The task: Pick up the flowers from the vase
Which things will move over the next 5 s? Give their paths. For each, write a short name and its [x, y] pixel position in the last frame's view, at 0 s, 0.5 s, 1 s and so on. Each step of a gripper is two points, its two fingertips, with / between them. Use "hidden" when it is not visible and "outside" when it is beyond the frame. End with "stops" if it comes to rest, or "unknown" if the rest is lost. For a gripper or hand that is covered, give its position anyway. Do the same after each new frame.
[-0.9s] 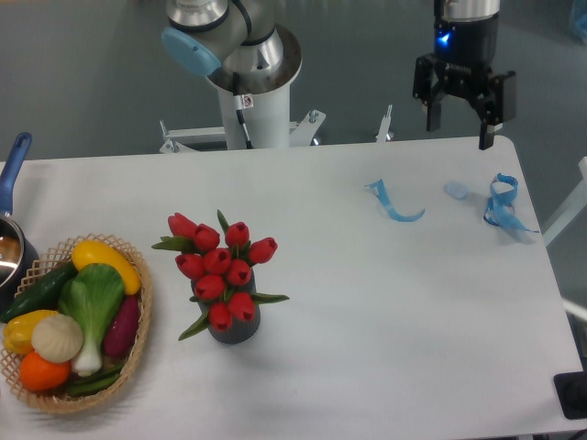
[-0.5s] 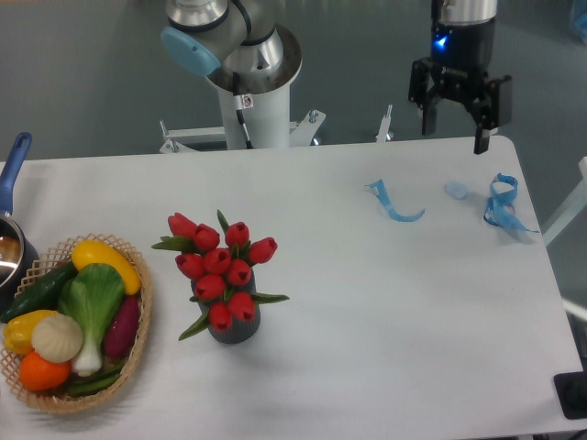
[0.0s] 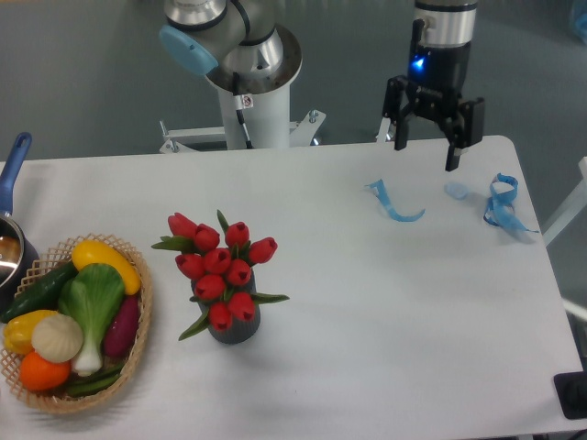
red tulip bouquet: [221, 272] [221, 272] [221, 272] [221, 272] [221, 272] [220, 273] [217, 273] [210, 272] [203, 274] [200, 268] [205, 242]
gripper: [447, 167]/[401, 148] [399, 202]/[350, 180] [339, 226]/[289, 196] [292, 250]/[248, 215] [267, 265]/[226, 227] [248, 280]/[211, 241] [242, 288]/[206, 247] [239, 296]/[204, 255] [224, 291]/[206, 269] [218, 286]/[207, 272] [218, 266]/[204, 252]

